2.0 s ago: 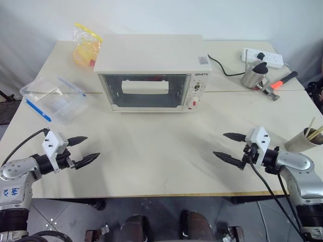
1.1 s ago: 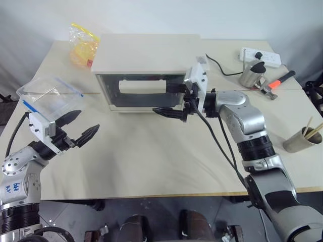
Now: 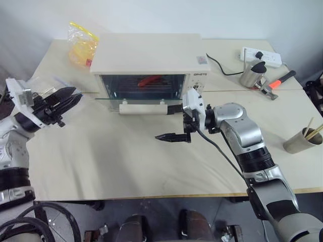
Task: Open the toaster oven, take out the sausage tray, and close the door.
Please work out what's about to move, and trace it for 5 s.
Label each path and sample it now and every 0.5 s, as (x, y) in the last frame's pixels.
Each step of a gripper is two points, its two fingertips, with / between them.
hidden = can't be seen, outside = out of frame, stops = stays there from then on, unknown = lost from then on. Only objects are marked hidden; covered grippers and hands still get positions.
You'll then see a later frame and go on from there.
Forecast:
glass toaster oven door: (144, 105) (146, 109) (148, 120) (147, 128) stops
metal baking tray: (143, 83) (143, 83) (143, 83) (143, 83) (143, 83) (143, 83) (143, 83) (143, 83) (141, 89) (141, 96) (142, 101)
red sausage: (149, 80) (149, 80) (149, 80) (149, 80) (149, 80) (149, 80) (149, 80) (149, 80) (147, 87) (146, 94) (148, 100)
left gripper: (76, 88)/(83, 94) (109, 97)/(112, 100) (117, 110)/(120, 113) (123, 120)/(125, 123) (109, 109)/(115, 115) (76, 103)/(102, 112) (72, 103)/(98, 111) (81, 96)/(106, 105) (94, 91)/(114, 102) (89, 100)/(110, 111) (88, 106)/(107, 118)
right gripper: (158, 110)/(154, 137) (158, 114)/(154, 142) (182, 123)/(176, 144) (181, 104)/(173, 127) (159, 91)/(157, 104) (149, 80)/(148, 96) (152, 84)/(150, 95) (153, 87)/(152, 91) (152, 93)/(151, 97) (151, 101)/(151, 104) (153, 107)/(153, 111)

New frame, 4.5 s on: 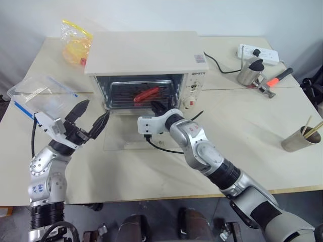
metal baking tray: (141, 96) (142, 101) (143, 106) (146, 115) (137, 120) (134, 125) (134, 131) (133, 137) (123, 143) (94, 150) (31, 155)
red sausage: (146, 94) (148, 100) (149, 105) (150, 113) (145, 116) (146, 122) (149, 130) (151, 137) (148, 142) (119, 141) (52, 141)
left gripper: (89, 100)/(110, 111) (88, 106)/(107, 118) (87, 112)/(104, 125) (95, 125)/(107, 135) (103, 122)/(104, 129) (109, 125)/(107, 129) (112, 132)/(111, 136) (116, 140)/(114, 143) (106, 149)/(105, 153) (82, 161)/(82, 165) (17, 174)/(19, 176)
right gripper: (151, 101)/(151, 104) (153, 107)/(153, 111) (155, 114)/(155, 117) (157, 122)/(158, 125) (153, 124)/(154, 127) (153, 125)/(153, 134) (155, 127)/(155, 145) (156, 129)/(156, 156) (185, 137)/(189, 166) (194, 141)/(194, 148) (191, 153)/(191, 155)

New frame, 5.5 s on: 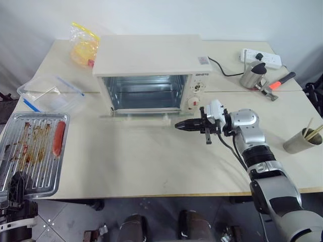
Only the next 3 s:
glass toaster oven door: (147, 115) (144, 95) (140, 95) (143, 94) (148, 94) (142, 94) (140, 94)
metal baking tray: (33, 154) (48, 157) (100, 154) (143, 146) (158, 141) (154, 144) (152, 144)
red sausage: (59, 138) (77, 142) (128, 148) (161, 151) (173, 155) (170, 157) (167, 156)
left gripper: (19, 171)/(21, 174) (39, 172)/(41, 175) (87, 160)/(86, 164) (124, 144)/(122, 148) (142, 134)/(140, 137) (138, 133)/(132, 138) (114, 124)/(115, 135)
right gripper: (175, 125)/(175, 127) (171, 92)/(172, 95) (189, 112)/(192, 131) (199, 113)/(203, 140) (210, 120)/(213, 147) (221, 122)/(222, 146) (221, 120)/(222, 144)

